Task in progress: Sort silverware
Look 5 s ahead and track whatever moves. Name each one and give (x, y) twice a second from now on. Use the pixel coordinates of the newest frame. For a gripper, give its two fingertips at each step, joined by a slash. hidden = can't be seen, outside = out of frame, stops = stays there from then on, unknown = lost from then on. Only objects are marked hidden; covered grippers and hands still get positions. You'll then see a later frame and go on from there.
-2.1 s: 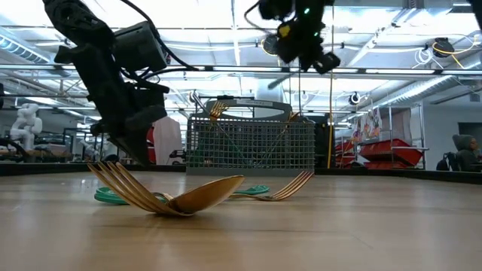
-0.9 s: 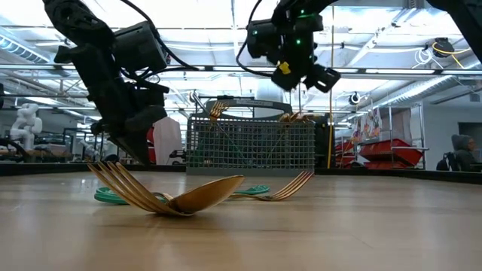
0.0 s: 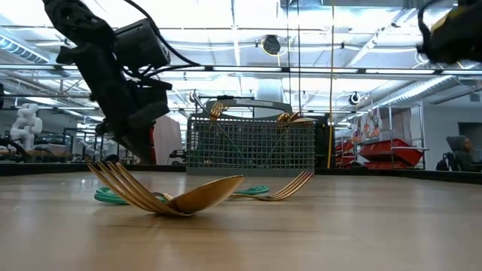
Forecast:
gold knife with green handle: hidden hidden hidden (476, 190) (424, 157) (359, 115) (279, 72) (248, 74) (230, 110) (225, 127) (222, 129)
robot's left gripper: (151, 163)/(152, 163) (156, 162)/(156, 162) (158, 161)/(158, 161) (160, 160)/(160, 160) (160, 160)/(161, 160) (160, 160)/(161, 160) (160, 159)/(161, 159) (161, 157)/(161, 157) (161, 157)/(161, 157) (161, 157)/(161, 157) (144, 161)/(144, 160)
robot's right gripper: outside outside outside outside (435, 172)/(435, 172) (354, 115)/(354, 115) (276, 66)/(276, 66) (243, 54)/(243, 54) (225, 91)/(225, 91) (224, 89)/(233, 91) (282, 35)/(275, 49)

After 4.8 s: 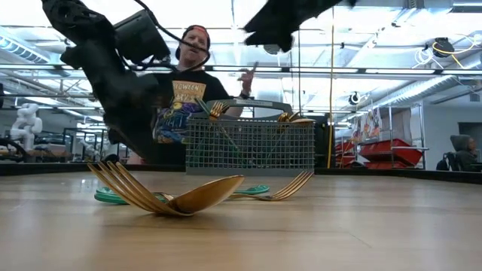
gold fork with green handle: (169, 194) (169, 194) (169, 194) (169, 194) (167, 194) (234, 171) (301, 148) (264, 80) (219, 57) (206, 65) (200, 76)
gold spoon with green handle: (176, 196) (176, 196) (176, 196) (176, 196) (176, 196) (214, 194) (251, 192) (261, 192) stops
gold fork with green handle: (240, 193) (240, 193) (240, 193) (240, 193) (240, 193) (256, 190) (272, 188) (276, 187) stops
robot's left gripper: (155, 164)/(155, 163) (137, 161)/(137, 161) (125, 162)/(125, 161) (123, 162)/(123, 161) (126, 162)/(126, 162) (129, 162)/(129, 162) (135, 162)/(135, 161) (141, 161)/(141, 161) (145, 161)/(145, 160) (139, 163)/(139, 163) (140, 163)/(140, 163)
robot's right gripper: (241, 31)/(243, 42) (274, 61)/(258, 74) (260, 113)/(236, 118) (250, 151)/(225, 150) (250, 220)/(237, 212) (257, 200)/(257, 199) (327, 151)/(327, 151) (284, 86)/(284, 86) (217, 54)/(217, 54) (198, 81)/(198, 81) (192, 90)/(192, 90)

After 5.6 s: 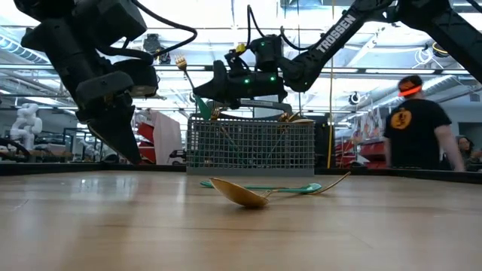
gold fork with green handle: (194, 89) (202, 121) (205, 134) stops
gold spoon with green handle: (261, 192) (261, 192) (261, 192) (261, 192) (261, 192) (259, 191) (257, 172) (260, 82) (268, 71) (260, 106) (254, 137)
gold fork with green handle: (276, 187) (276, 187) (276, 187) (276, 187) (278, 187) (283, 187) (288, 187) stops
robot's left gripper: (138, 164)/(138, 164) (138, 164)/(138, 164) (136, 165)/(136, 165) (136, 165)/(136, 165) (135, 165)/(135, 165) (135, 165)/(135, 165) (135, 165)/(135, 165) (137, 165)/(137, 165) (146, 159)/(146, 159) (148, 157)/(148, 157) (141, 160)/(142, 160)
robot's right gripper: (192, 97)/(192, 97) (192, 94)/(195, 97) (272, 57)/(268, 64) (310, 88)/(294, 93) (295, 154)/(277, 155) (294, 222)/(279, 220) (259, 171)/(259, 171) (239, 44)/(239, 44) (260, 59)/(260, 59) (255, 94)/(255, 94) (256, 85)/(258, 87)

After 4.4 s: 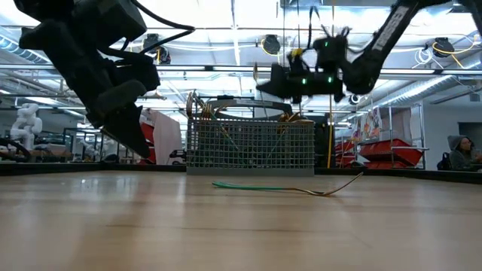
gold spoon with green handle: (262, 98) (254, 137) stops
gold fork with green handle: (288, 187) (288, 187) (288, 187) (288, 187) (288, 187) (294, 188) (324, 193) (330, 193) (330, 193) (316, 186) (294, 169)
robot's left gripper: (148, 157)/(148, 157) (141, 160)/(142, 160) stops
robot's right gripper: (255, 87)/(255, 87) (255, 91)/(256, 92) (266, 72)/(269, 76) (308, 97)/(305, 107) (335, 143)/(327, 154) (355, 184)/(347, 186) (353, 157)/(346, 161) (351, 147)/(352, 154) (337, 150)/(339, 158) (347, 187)/(346, 192) (305, 133)/(305, 133)

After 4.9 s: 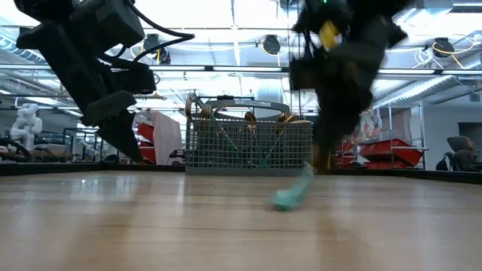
gold fork with green handle: (303, 179) (260, 126) (224, 87) (218, 89) (208, 78) (203, 103) (203, 114) (205, 111) (206, 107) (206, 117) (205, 136)
robot's left gripper: (140, 161)/(140, 161) (140, 160)/(140, 160) (144, 156)/(144, 157) (142, 157)/(143, 157) (143, 156)/(143, 156) (143, 155)/(143, 155) (140, 156)/(140, 157) (139, 157)/(139, 157) (133, 161)/(133, 162) (142, 155)/(142, 155) outside
robot's right gripper: (325, 163)/(325, 163) (255, 43)/(255, 43) (236, 66)/(236, 66) (221, 56)/(221, 56) (216, 43)/(216, 43) (206, 76)/(206, 76) (206, 72)/(206, 72) (205, 56)/(205, 56) (209, 68)/(209, 68) (207, 69)/(209, 68) outside

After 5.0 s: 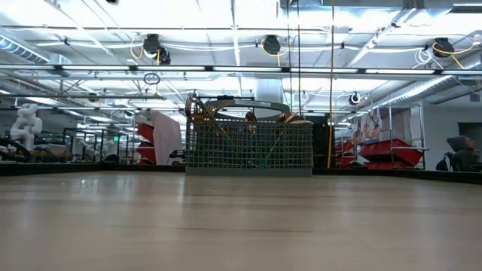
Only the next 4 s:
robot's left gripper: outside outside (99, 17)/(99, 16) (113, 55)/(113, 54) stops
robot's right gripper: outside outside outside outside/(405, 10) (414, 34)/(400, 44) stops

